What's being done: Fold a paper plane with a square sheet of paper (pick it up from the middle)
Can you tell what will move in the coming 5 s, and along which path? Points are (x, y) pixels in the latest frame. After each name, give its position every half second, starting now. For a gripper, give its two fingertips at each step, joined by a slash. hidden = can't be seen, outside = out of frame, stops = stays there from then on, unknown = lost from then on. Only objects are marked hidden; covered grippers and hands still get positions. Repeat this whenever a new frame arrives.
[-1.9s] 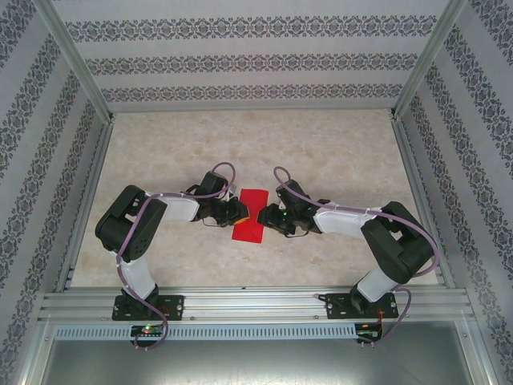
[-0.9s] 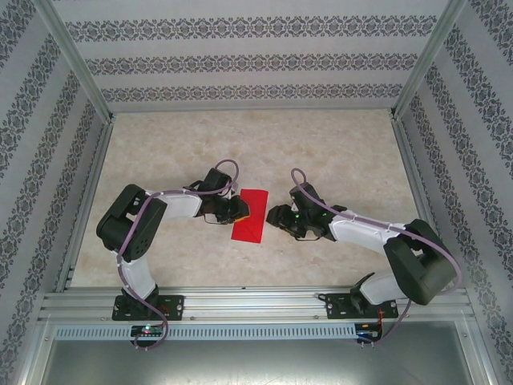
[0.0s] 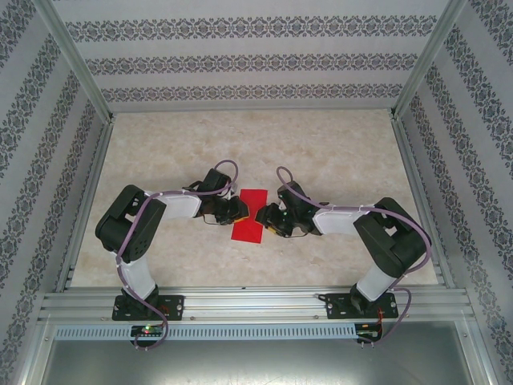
red folded paper: (249, 216) (249, 215) (249, 215) (250, 211) (275, 191) (302, 174) (291, 188) (277, 206) (269, 217) (267, 216) (264, 216)
robot's left gripper: (245, 218)/(249, 216) (245, 218)/(249, 216) (243, 217)/(248, 215) (233, 207)/(238, 205) (206, 198)/(216, 194) (186, 200)/(205, 192) (182, 202)/(202, 193) (178, 204)/(198, 195) (181, 206)/(200, 197) (195, 212)/(216, 204) (215, 208)/(231, 202)
robot's right gripper: (257, 220)/(266, 227) (252, 217)/(260, 223) (254, 220)/(260, 224) (255, 221)/(258, 222) (276, 192)/(277, 192) (307, 187)/(309, 187) (298, 195)/(301, 194) (268, 221)/(275, 217) (262, 216)/(269, 218) (259, 222)/(262, 225) (255, 212)/(261, 217)

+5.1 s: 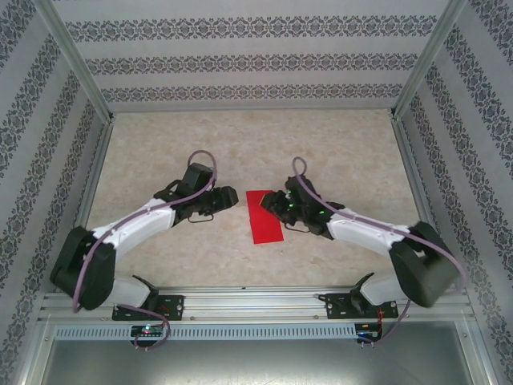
robot's left gripper: (222, 204)/(236, 199) (252, 199)/(260, 196) (252, 204)/(259, 202) (252, 206)/(259, 204) (252, 207)/(259, 204) (254, 207)/(261, 206) (255, 208)/(262, 207) (248, 207)/(258, 207) (238, 202)/(249, 200) (230, 199)/(242, 198) (224, 200)/(237, 200)
robot's right gripper: (263, 203)/(270, 208) (284, 215)/(291, 221) (280, 216)/(289, 222) (274, 219)/(284, 225) (273, 221)/(283, 227) (267, 214)/(275, 221) (269, 212)/(274, 217) (270, 215)/(272, 216) stops

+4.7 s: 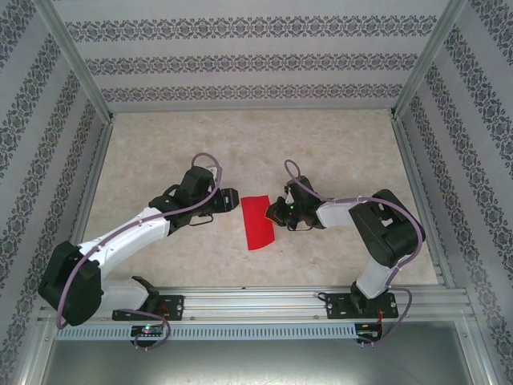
robot's left gripper: (224, 198)/(237, 197) (222, 202)/(240, 204) (229, 205)/(249, 212) (258, 234)/(272, 251) (263, 236)/(272, 247) (266, 239)/(266, 240) (258, 241)/(258, 241) (255, 239)/(255, 239) (253, 239)/(254, 239) (251, 235)/(252, 236) (249, 232)/(250, 232)
robot's right gripper: (266, 216)/(267, 217) (267, 216)/(268, 216) (267, 215)/(267, 216) (266, 215)/(267, 215) (267, 215)/(268, 216) (266, 213)/(269, 216) (276, 205)/(282, 210) (262, 201)/(265, 202) (261, 207)/(264, 208) stops

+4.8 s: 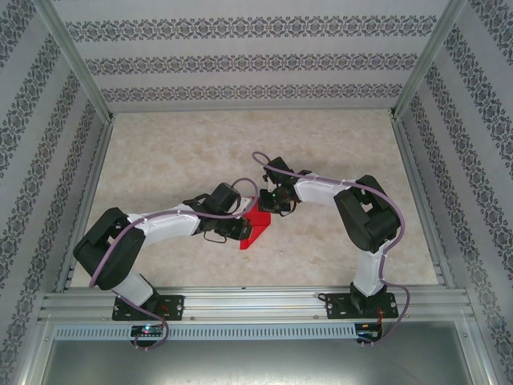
robot's right gripper: (262, 209)/(264, 210) (262, 209)/(264, 210) (262, 209)/(264, 210) (262, 209)/(264, 210) (262, 209)/(264, 210) (262, 209)/(264, 210) (262, 209)/(264, 210) (262, 209)/(264, 209) (269, 194)/(273, 195) (258, 225)/(258, 225) (260, 231)/(260, 231)

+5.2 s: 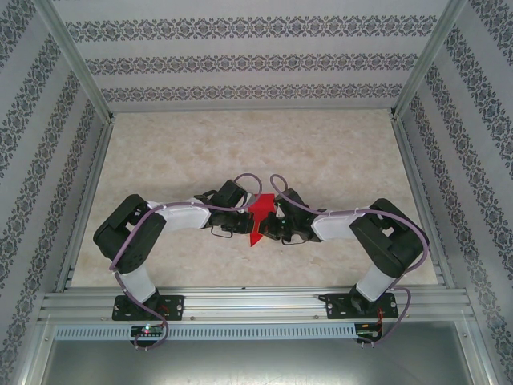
robot's right gripper: (259, 231)/(260, 231) (268, 213)/(268, 213) (270, 220)/(270, 220) (275, 214)/(275, 214) (277, 216)/(277, 216) (260, 232)/(261, 232) (255, 233)/(256, 234) (254, 236)/(255, 236) (253, 240)/(253, 240) stops

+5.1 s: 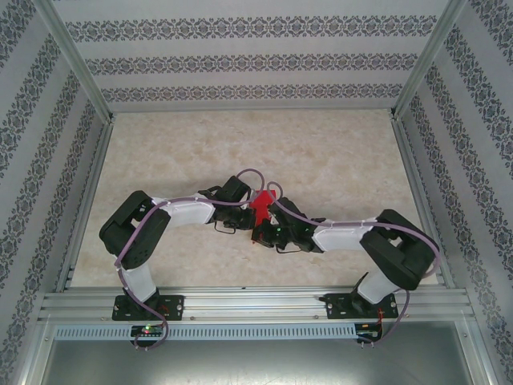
robot's left gripper: (252, 225)/(253, 225) (252, 225)/(253, 225) (252, 225)/(253, 225) (252, 224)/(253, 225) (252, 224)/(252, 224) (252, 224)/(252, 224) (251, 224)/(252, 224) (251, 224)/(252, 224) (251, 225)/(251, 225) (251, 225)/(252, 225) (237, 229)/(245, 231)
robot's right gripper: (252, 238)/(252, 238) (251, 243)/(251, 243) (263, 222)/(263, 222) (257, 234)/(258, 234) (262, 220)/(262, 221) (264, 220)/(264, 220) (267, 218)/(267, 218) (270, 209)/(271, 209) stops

